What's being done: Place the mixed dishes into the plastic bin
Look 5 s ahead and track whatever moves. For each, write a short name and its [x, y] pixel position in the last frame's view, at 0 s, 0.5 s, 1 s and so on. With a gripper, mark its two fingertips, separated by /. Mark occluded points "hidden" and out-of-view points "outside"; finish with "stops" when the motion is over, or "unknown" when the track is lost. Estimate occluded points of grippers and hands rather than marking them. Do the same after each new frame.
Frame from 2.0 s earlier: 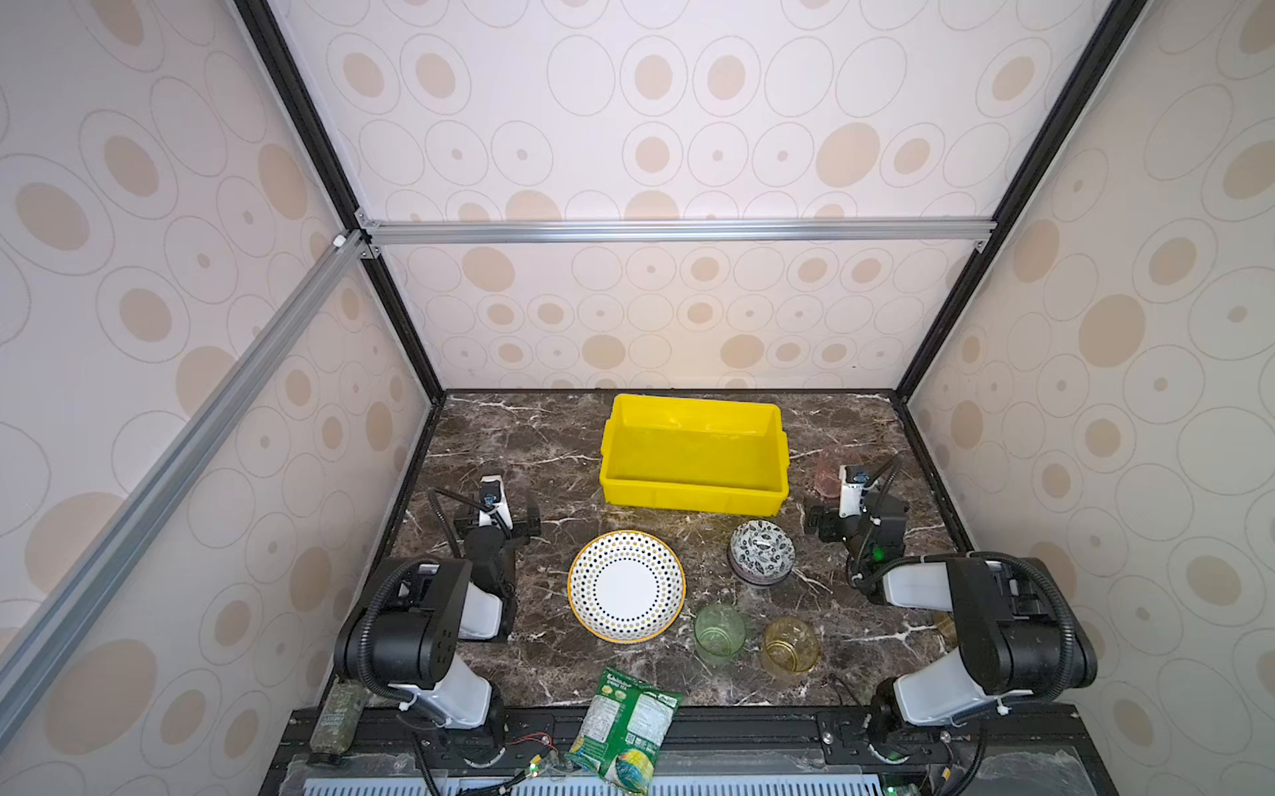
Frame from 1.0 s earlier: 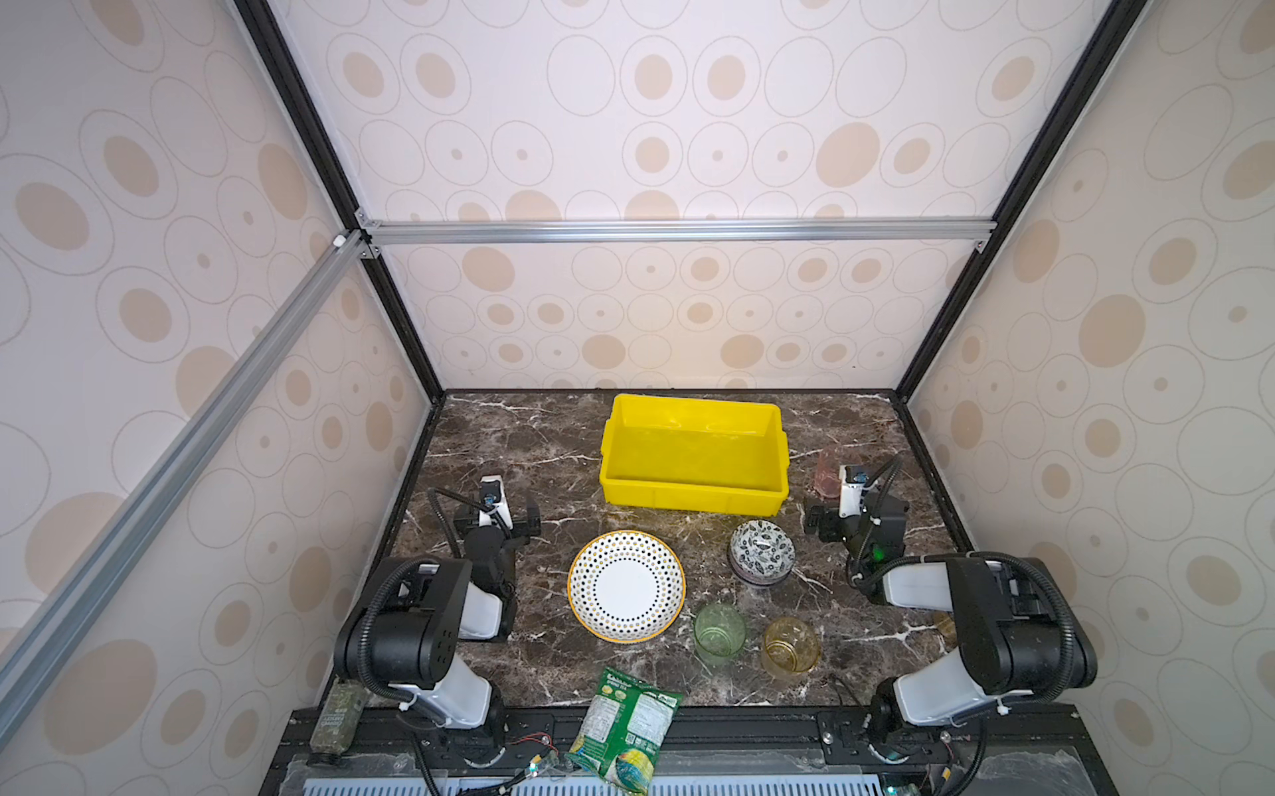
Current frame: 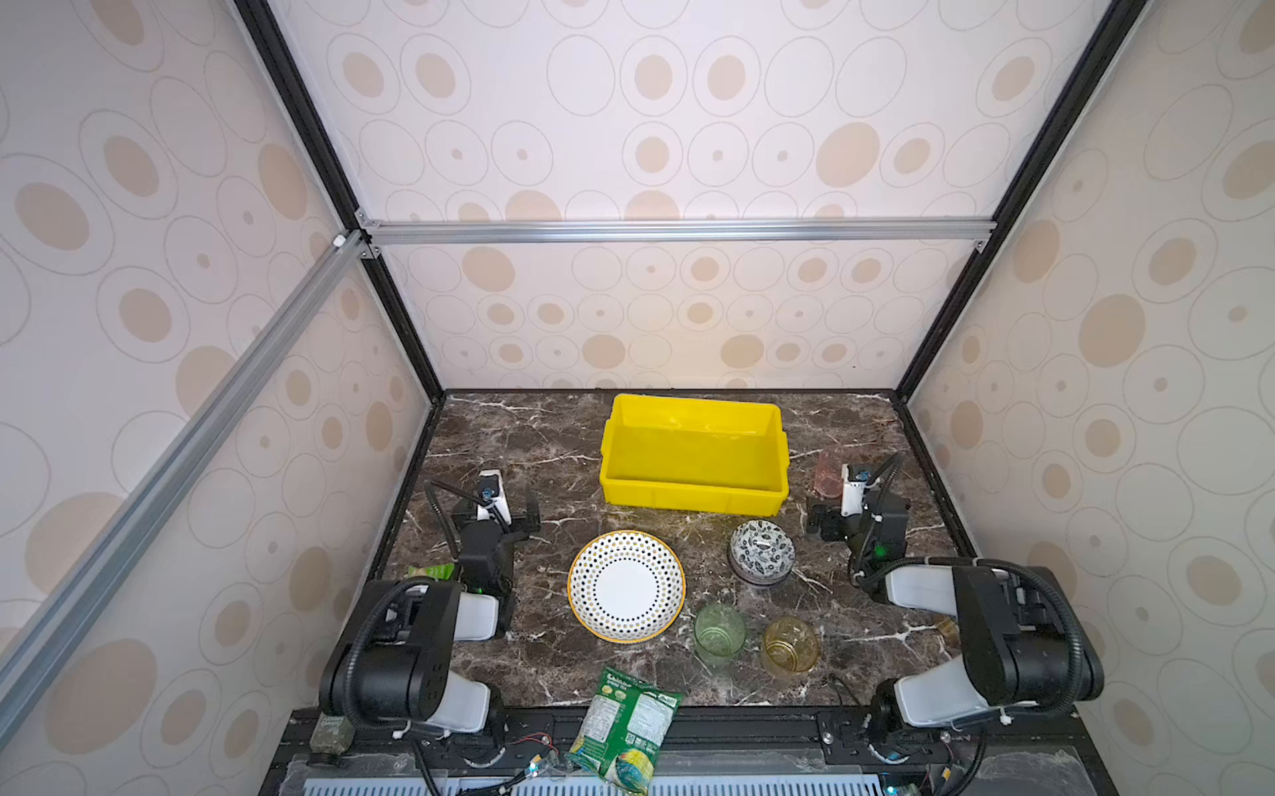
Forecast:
robot's left gripper: [475, 492]/[527, 487] [475, 473]/[525, 463] [483, 476]/[529, 465] [515, 502]/[560, 497] [526, 515]/[565, 512] [540, 548]/[573, 545] [548, 566]/[576, 563] [556, 575]/[582, 572] [563, 577]/[584, 575] stops
robot's right gripper: [810, 496]/[857, 494] [825, 474]/[874, 477] [781, 474]/[826, 467] [707, 508]/[745, 491] [674, 524]/[706, 508] [669, 536]/[689, 529] [668, 550]/[681, 546] [668, 558]/[674, 556] stops

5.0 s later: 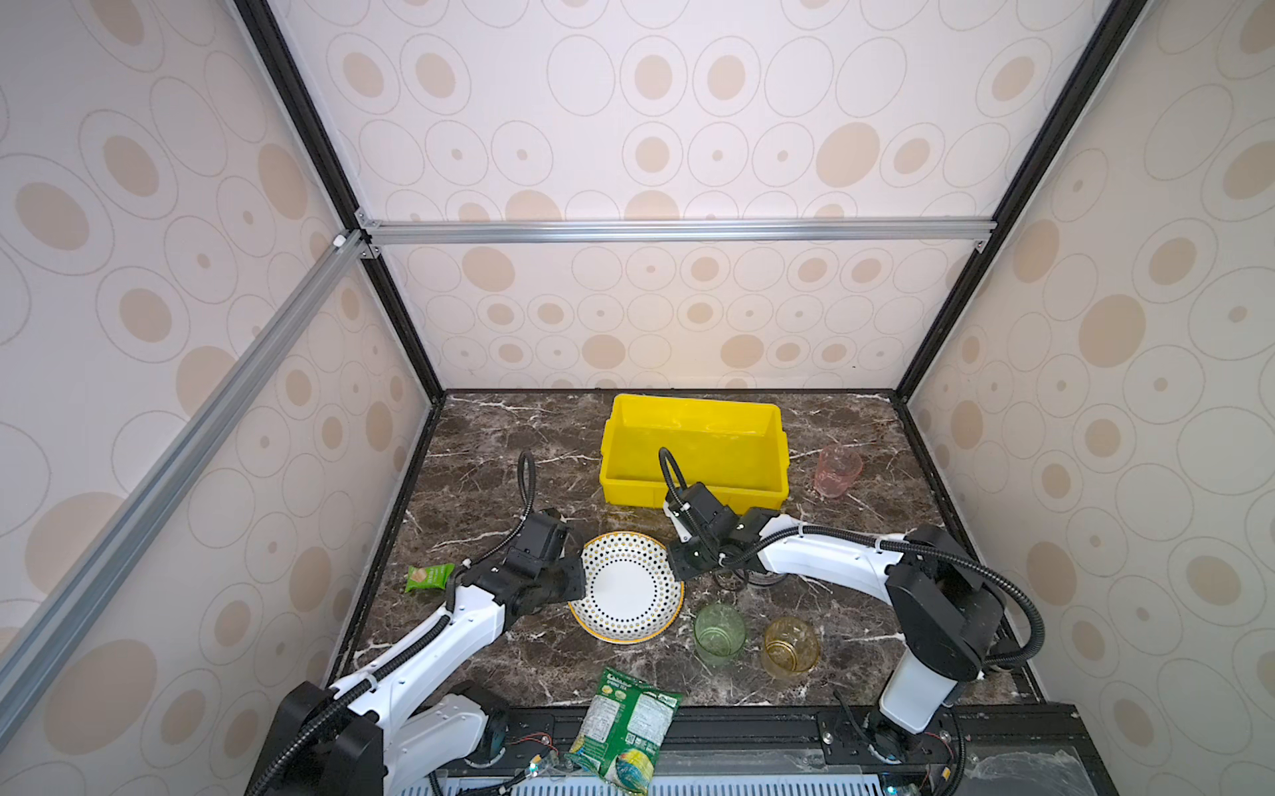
robot's right gripper: [663, 559]/[666, 558] [658, 564]/[660, 563] [659, 565]/[662, 564] [659, 566]/[662, 565] [658, 566]/[661, 564] [656, 565]/[658, 564] [654, 567]/[657, 566] [653, 569]/[656, 567] [652, 572]/[655, 571] [650, 578]/[654, 577] [648, 582]/[652, 579]

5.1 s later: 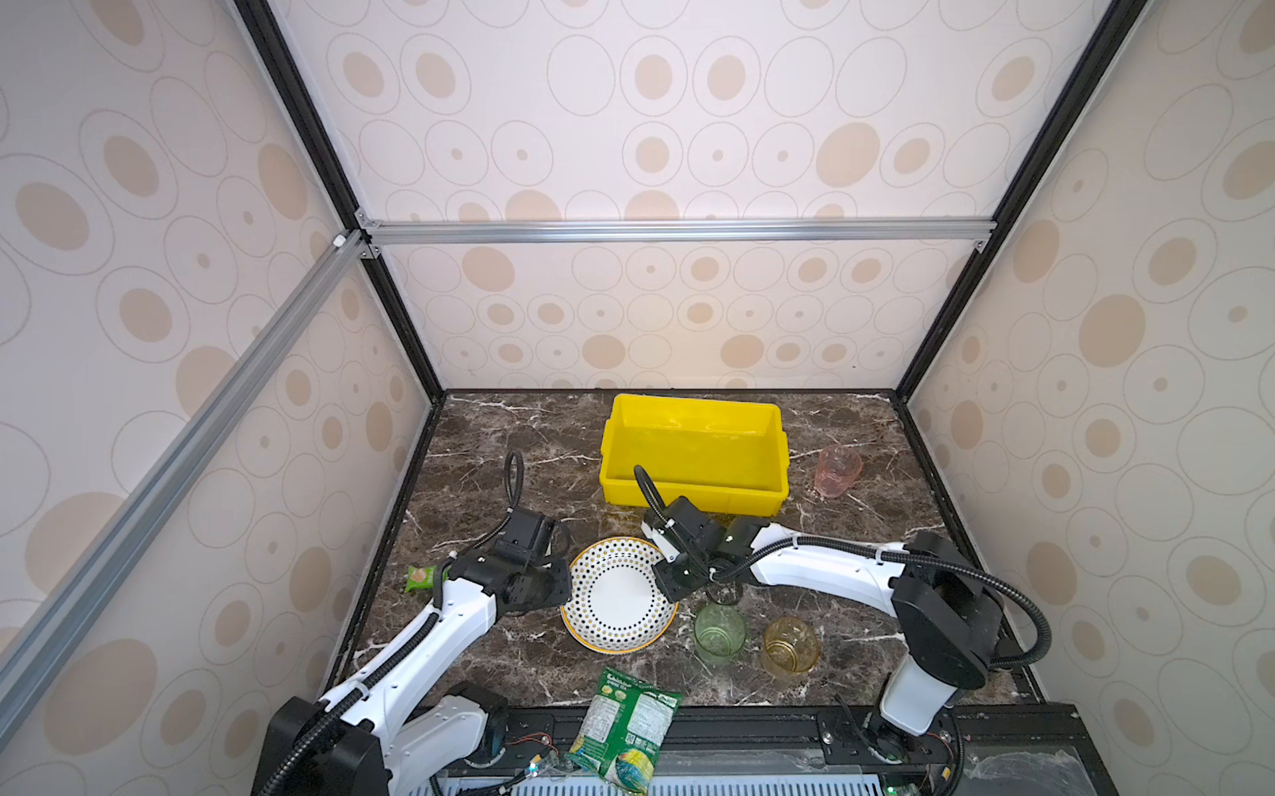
robot's right gripper: [649, 581]/[655, 578] [655, 564]/[668, 556] [659, 565]/[661, 564] [650, 572]/[651, 572] [645, 580]/[648, 578] [654, 564]/[664, 558] [657, 567]/[660, 566] [653, 567]/[654, 566] [649, 567]/[650, 566] [649, 568]/[651, 567] [646, 552]/[657, 547]

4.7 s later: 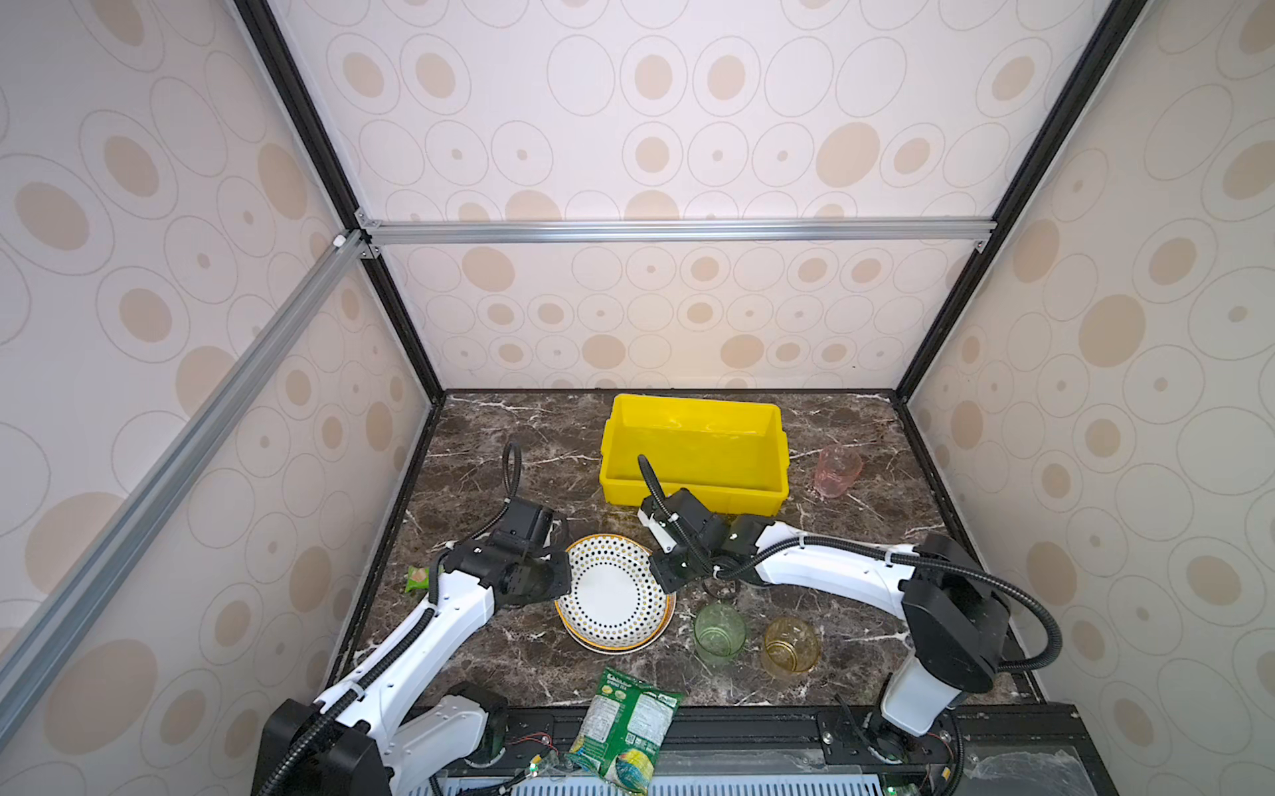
white dotted plate with yellow rim: [610, 589] [599, 582] [611, 528] [633, 471] [661, 432] [679, 423] [687, 441] [682, 449] stops
robot's left gripper: [559, 583]/[561, 583] [549, 573]/[551, 572] [555, 513]/[557, 513] [589, 452]/[591, 452] [620, 418]/[622, 418] [639, 411]/[641, 411] [649, 433]/[651, 433] [643, 443]/[645, 443] stops
robot's right gripper: [643, 567]/[649, 564] [659, 540]/[674, 532] [706, 509]/[733, 498] [763, 504]/[795, 498] [777, 496]/[810, 494] [782, 491]/[814, 492] [783, 491]/[813, 493] [775, 493]/[804, 495] [765, 498]/[794, 499] stops

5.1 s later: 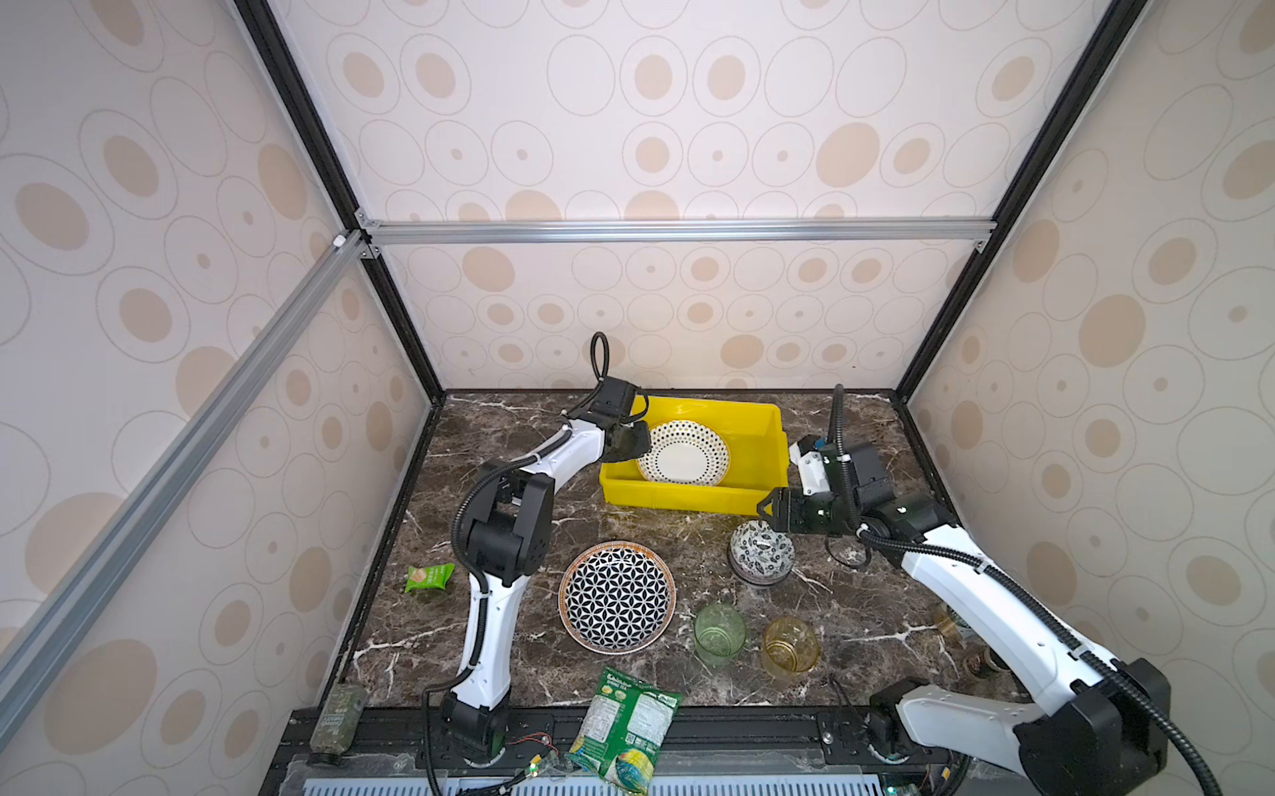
robot's left gripper: [638, 447]/[643, 446] [625, 427]/[631, 426] [590, 468]/[600, 467] [564, 516]/[578, 515] [556, 554]/[572, 552] [547, 574]/[565, 572] [545, 581]/[565, 578] [546, 586]/[567, 583] [549, 595]/[569, 591] [554, 599]/[573, 595] [558, 599]/[575, 595]
robot's right gripper: [758, 504]/[785, 505] [750, 510]/[776, 511] [726, 519]/[752, 516] [696, 531]/[719, 527] [677, 552]/[694, 547] [664, 561]/[675, 557] [662, 566]/[668, 564] [658, 569]/[662, 567] stops

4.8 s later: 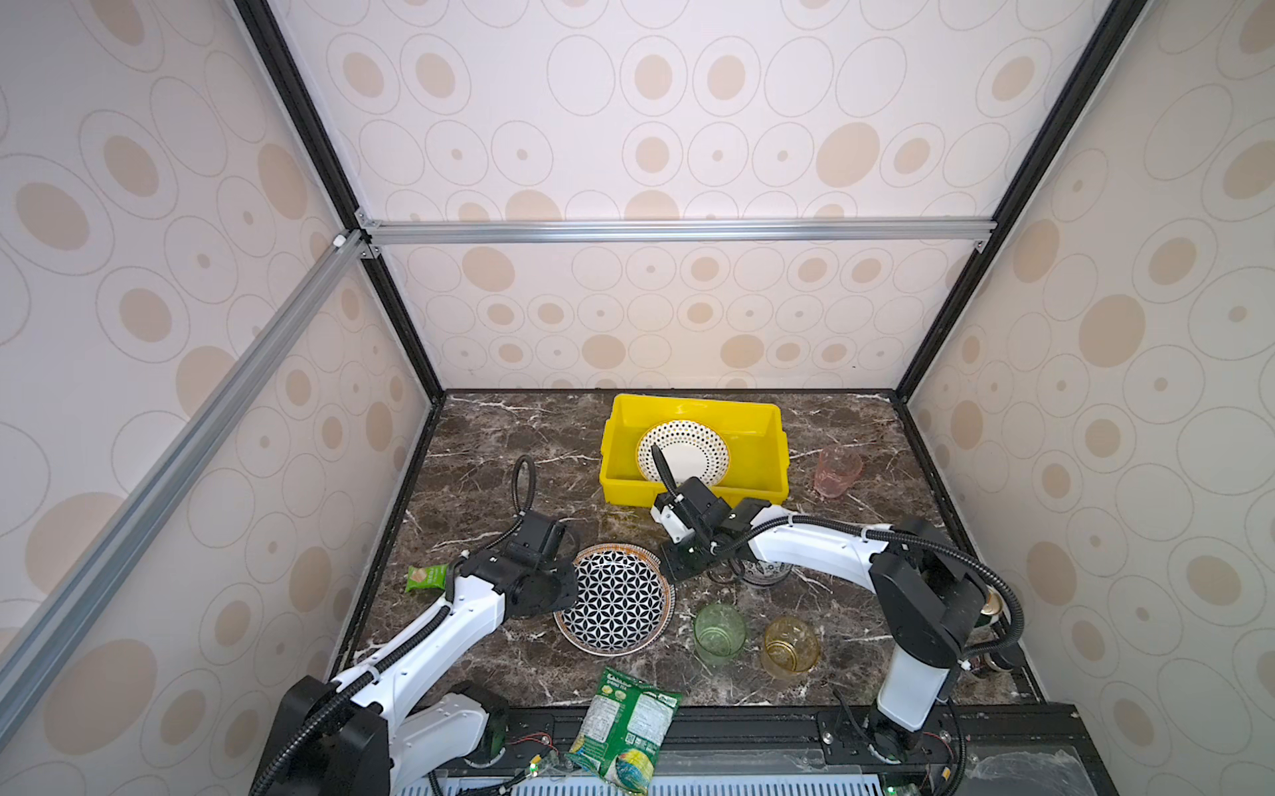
black patterned plate with orange rim: [612, 599] [612, 600] [612, 601] [609, 598] [602, 590] [599, 568] [608, 525] [637, 481] [667, 436] [676, 437] [681, 442]
robot's left gripper: [558, 598]/[576, 594] [559, 601]/[572, 598] [559, 601]/[564, 600] [560, 595]/[564, 594] [553, 587]/[556, 587] [548, 560]/[551, 560] [559, 515]/[561, 515] [593, 455]/[595, 455] [623, 420]/[625, 420] [638, 420]/[640, 420] [642, 433]/[644, 432]
robot's right gripper: [654, 568]/[654, 568] [652, 569]/[652, 569] [652, 570]/[652, 570] [645, 576]/[645, 576] [640, 564]/[642, 564] [659, 535]/[670, 529] [707, 504]/[725, 498] [746, 500]/[765, 497] [761, 493]/[782, 491] stops

